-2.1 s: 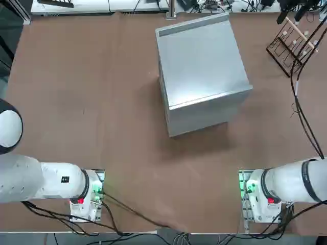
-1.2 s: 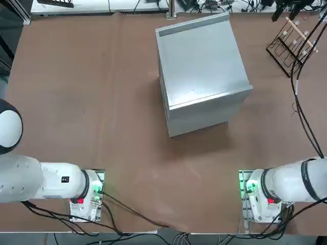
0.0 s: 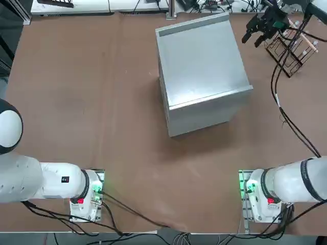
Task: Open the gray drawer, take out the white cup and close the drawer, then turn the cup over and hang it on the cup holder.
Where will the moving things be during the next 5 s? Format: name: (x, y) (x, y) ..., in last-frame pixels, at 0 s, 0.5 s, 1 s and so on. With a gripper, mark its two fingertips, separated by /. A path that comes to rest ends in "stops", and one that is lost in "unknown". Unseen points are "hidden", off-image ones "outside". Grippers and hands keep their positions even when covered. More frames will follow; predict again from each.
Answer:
gray-fronted wooden drawer: hidden hidden hidden hidden hidden (231, 65) (240, 63) (248, 61) (253, 60) stops
black robot gripper: (243, 42)/(256, 46) (239, 47)/(249, 53) (236, 48)/(246, 55) (235, 48)/(244, 57) (236, 51)/(244, 60) (251, 53)/(259, 59) (260, 52)/(267, 58) (268, 51)/(275, 57) (276, 48)/(283, 53) (279, 34)/(289, 35) (270, 28)/(282, 25)

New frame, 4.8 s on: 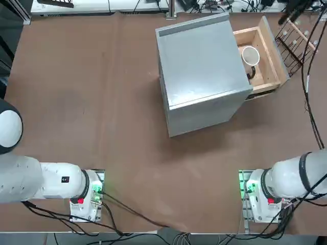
white cup with black handle: (248, 61) (248, 61) (248, 61) (248, 61) (248, 61) (249, 60) (253, 56) (257, 51) (277, 44) (301, 38) (314, 49)
black robot gripper: (279, 23)/(292, 21) (260, 33)/(272, 30) (244, 43)/(256, 39) (243, 53)/(255, 50) (242, 58)/(253, 55) (241, 59)/(249, 58) (244, 56)/(250, 55) (249, 51)/(252, 49) (270, 43)/(273, 42) (296, 37)/(299, 36) (310, 50)/(313, 48)

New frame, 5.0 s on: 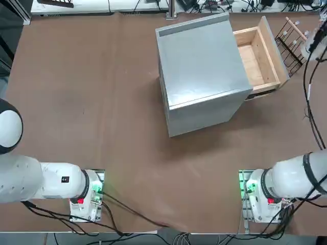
gray-fronted wooden drawer: (254, 60) (254, 60) (254, 60) (254, 60) (254, 60) (254, 60) (254, 60) (254, 60) (254, 60) (251, 60) (240, 63)
white cup with black handle: (314, 49) (308, 63) (298, 78) (296, 89) (295, 93) stops
black robot gripper: (310, 50)/(313, 48) (304, 64)/(307, 63) (295, 79)/(297, 78) (293, 88)/(295, 87) (292, 92)/(295, 91) (290, 89)/(296, 94) (299, 85)/(305, 91) (295, 69)/(299, 72) (291, 53)/(294, 54) (277, 46)/(279, 48) (260, 46)/(262, 47)

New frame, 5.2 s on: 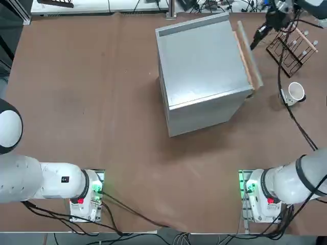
black robot gripper: (250, 48)/(252, 49) (243, 49)/(245, 51) (236, 51)/(238, 52) (261, 46)/(263, 47) (298, 50)/(300, 53) (316, 66)/(317, 74) (316, 77)/(318, 91) (312, 81)/(312, 95) (308, 84)/(307, 99) (304, 88)/(302, 102) (301, 92)/(299, 104)

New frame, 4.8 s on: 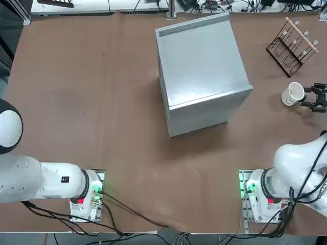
white cup with black handle: (293, 94) (293, 94) (293, 94) (297, 90) (306, 78) (315, 66) (323, 54) (321, 36) (314, 30) (298, 32) (288, 34)
black robot gripper: (302, 90)/(300, 104) (300, 93)/(298, 105) (299, 99)/(298, 103) (302, 95)/(301, 98) outside outside outside outside (323, 20)/(325, 22) (304, 24)/(306, 26) (290, 27)/(293, 28)

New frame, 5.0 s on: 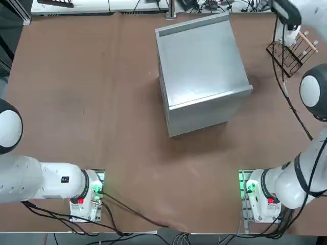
white cup with black handle: (288, 34) (291, 37) (293, 39) hidden hidden hidden hidden hidden hidden hidden hidden
black robot gripper: (290, 27)/(293, 28) (290, 29)/(292, 30) (291, 31)/(294, 32) (292, 32)/(294, 33) (293, 33)/(295, 34) (294, 35)/(296, 36) (295, 37)/(298, 38) (296, 39)/(298, 40) (295, 42)/(298, 43) (294, 44)/(296, 45) (293, 44)/(296, 45)

